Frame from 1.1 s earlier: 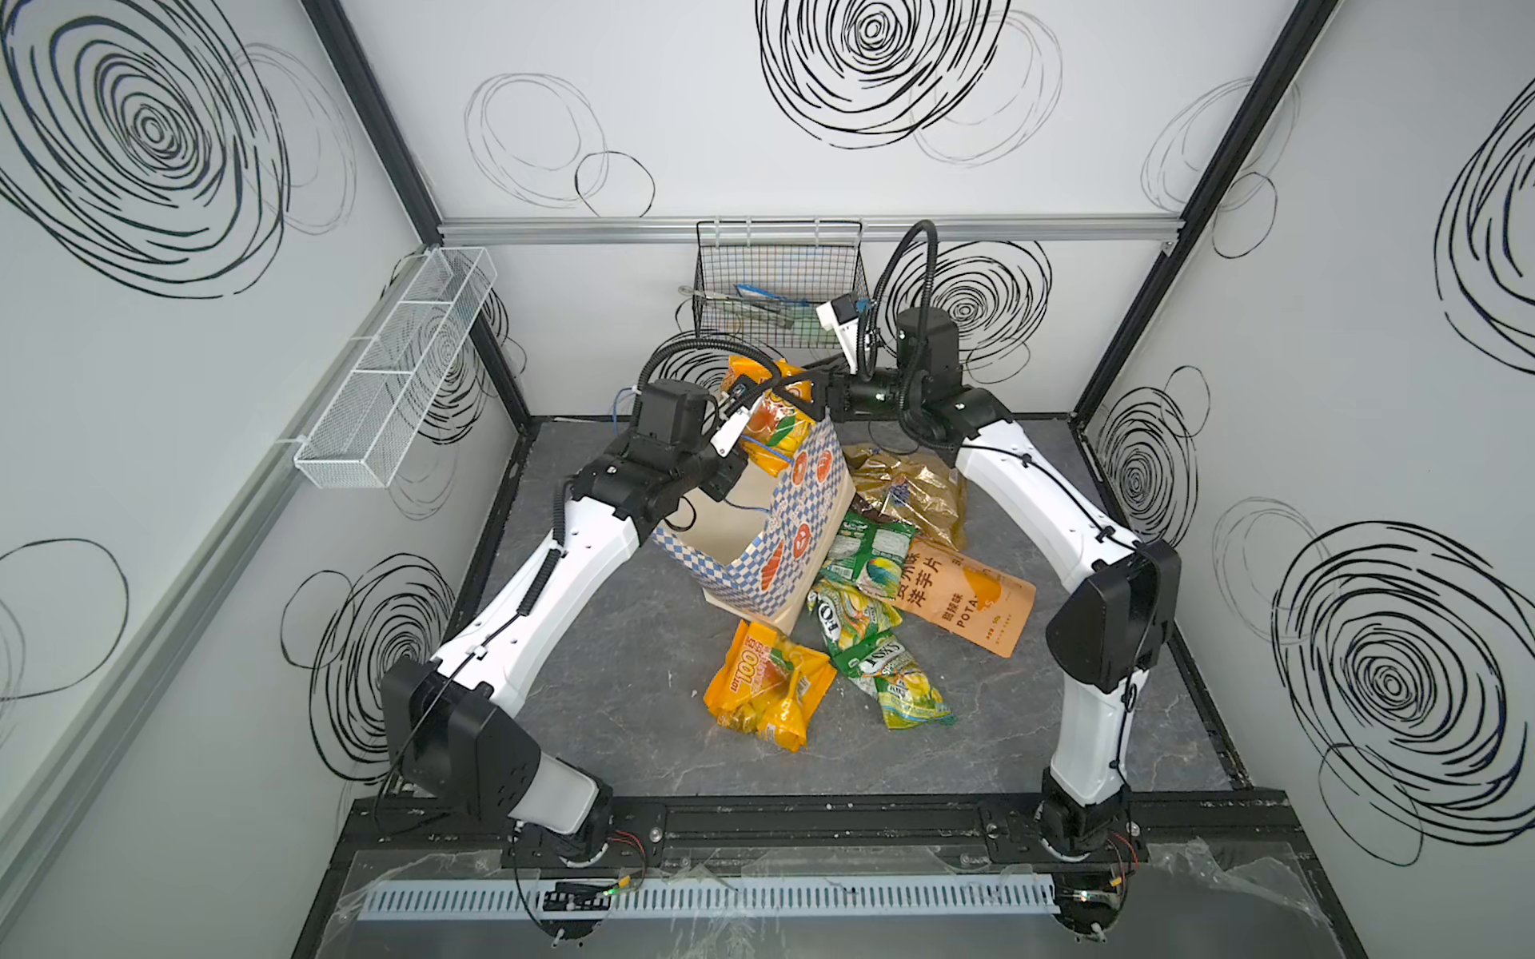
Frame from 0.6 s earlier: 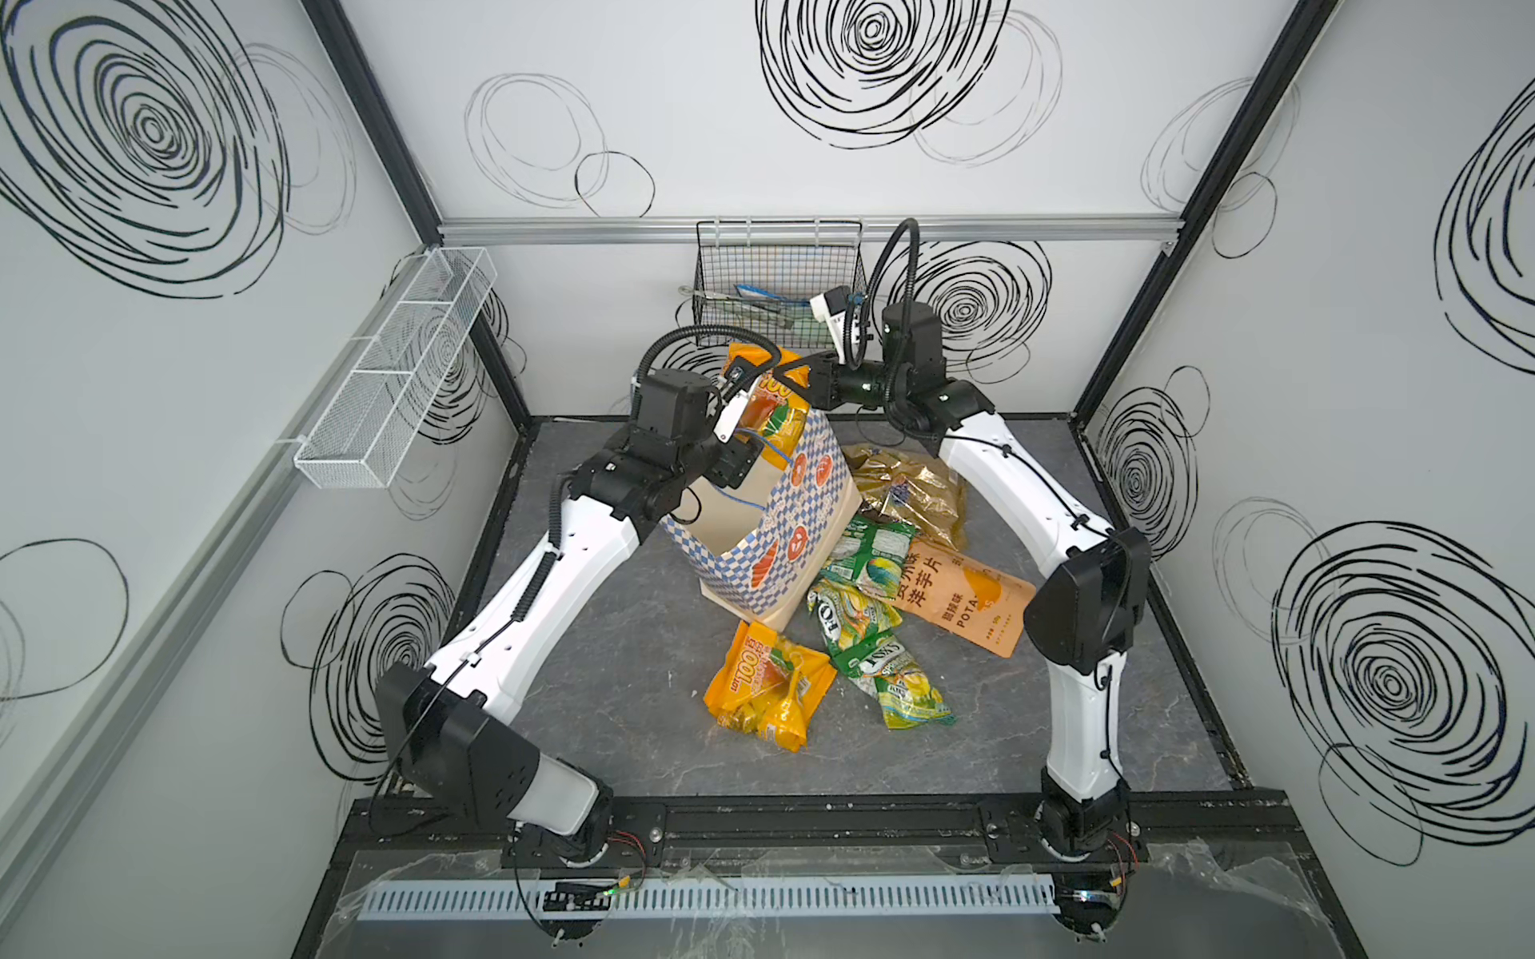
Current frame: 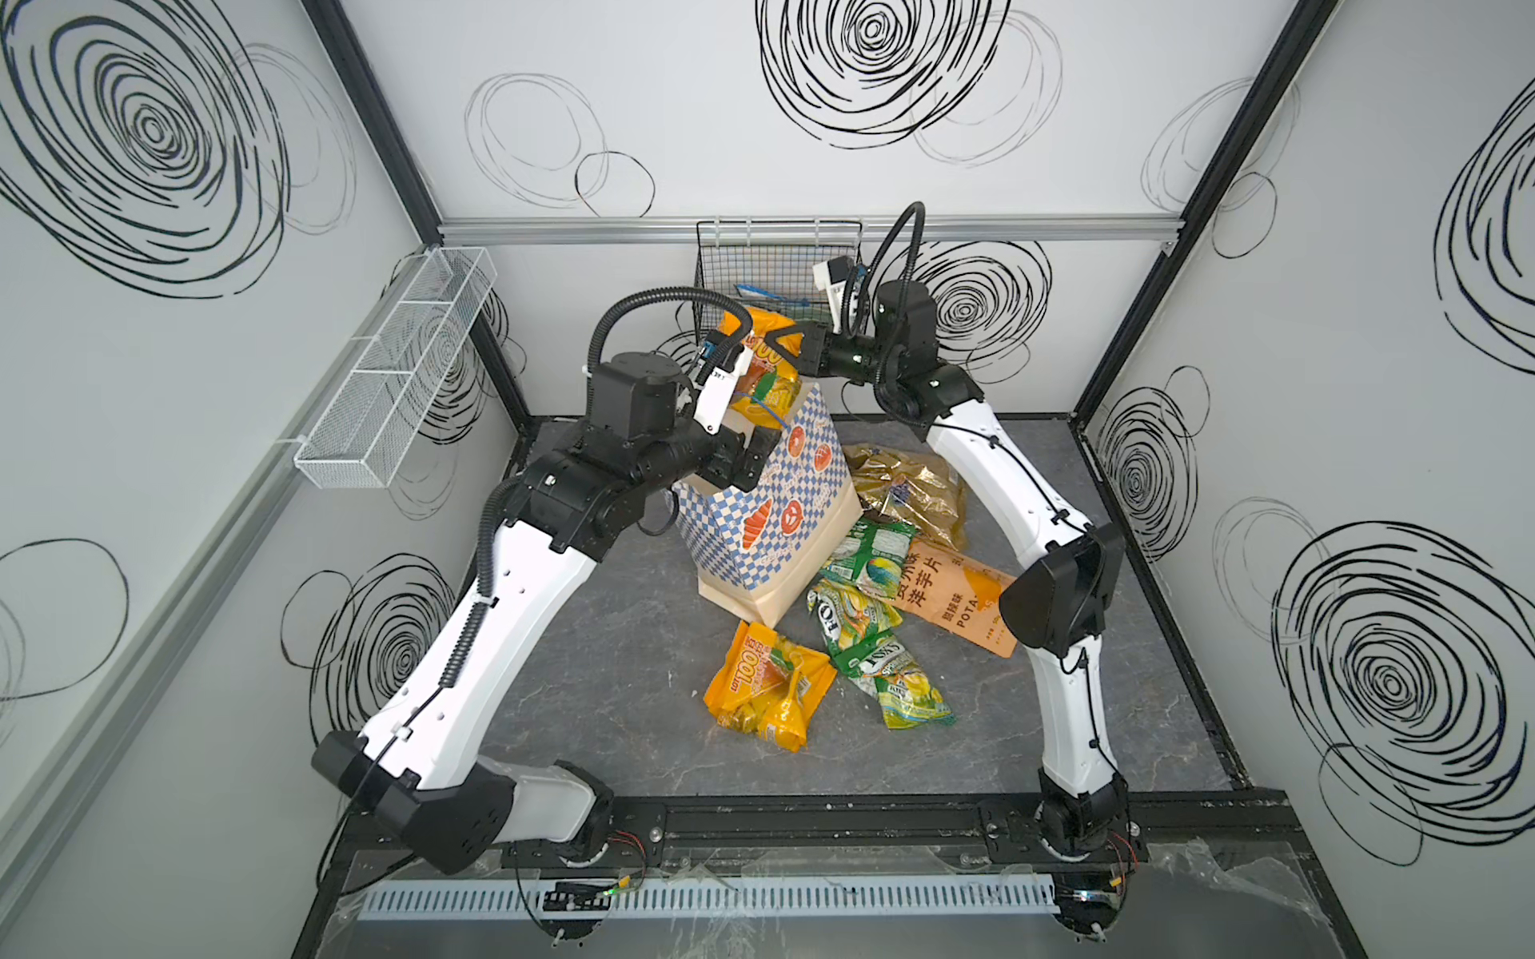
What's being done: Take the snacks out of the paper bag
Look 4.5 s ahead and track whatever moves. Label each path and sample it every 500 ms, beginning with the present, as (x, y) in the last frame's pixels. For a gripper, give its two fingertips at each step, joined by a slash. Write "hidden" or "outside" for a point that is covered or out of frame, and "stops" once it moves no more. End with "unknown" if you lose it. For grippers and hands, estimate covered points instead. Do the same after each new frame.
yellow snack bag: (760, 367) (903, 362) (961, 477) (938, 612) (968, 612) (1022, 612) (1013, 628) (1008, 632) stops
left gripper: (777, 434)/(753, 484) (749, 473)/(723, 536) (722, 526)/(699, 594) (699, 562)/(686, 627) (656, 552)/(664, 612) (602, 537)/(630, 588) (602, 539)/(629, 581) (609, 536)/(634, 578) (635, 540)/(651, 587) (648, 540)/(662, 590)
right gripper: (765, 336)/(770, 345) (925, 336)/(931, 350) (982, 450)/(989, 465) (946, 576)/(957, 593) (971, 549)/(981, 573) (1016, 513)/(1019, 538) (1000, 513)/(1007, 544) (1018, 531)/(1009, 563) (1007, 541)/(996, 577) (998, 542)/(989, 580)

